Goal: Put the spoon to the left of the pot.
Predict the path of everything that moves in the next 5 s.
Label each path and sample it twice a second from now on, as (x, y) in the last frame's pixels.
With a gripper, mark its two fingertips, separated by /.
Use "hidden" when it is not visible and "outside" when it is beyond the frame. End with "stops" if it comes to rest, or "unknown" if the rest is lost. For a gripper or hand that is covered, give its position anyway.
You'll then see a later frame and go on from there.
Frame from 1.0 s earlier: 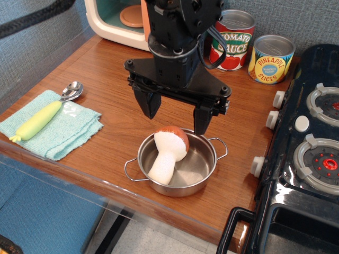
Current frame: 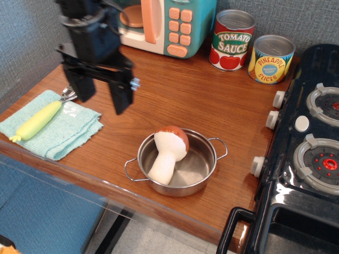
green-handled spoon: (46, 113) (46, 113) (46, 113) (44, 111) (42, 110) (42, 109) (43, 109) (43, 109) (44, 108) (78, 69) (132, 81)
black robot gripper: (85, 101)/(120, 114) (34, 107)/(70, 120) (1, 118)/(35, 131) (5, 127)/(33, 136) (10, 136)/(30, 141) (3, 135)/(34, 141) (5, 133)/(39, 140) (10, 130)/(44, 138) (19, 132)/(37, 135) (53, 91)/(70, 96) (104, 102)/(121, 107)

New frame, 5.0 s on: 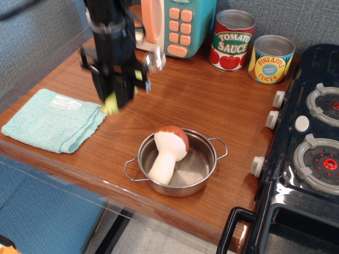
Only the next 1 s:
green-handled spoon: (132, 81) (131, 115) (127, 131)
black robot gripper: (104, 102)/(121, 107) (104, 127)/(128, 135) (98, 131)/(133, 144)

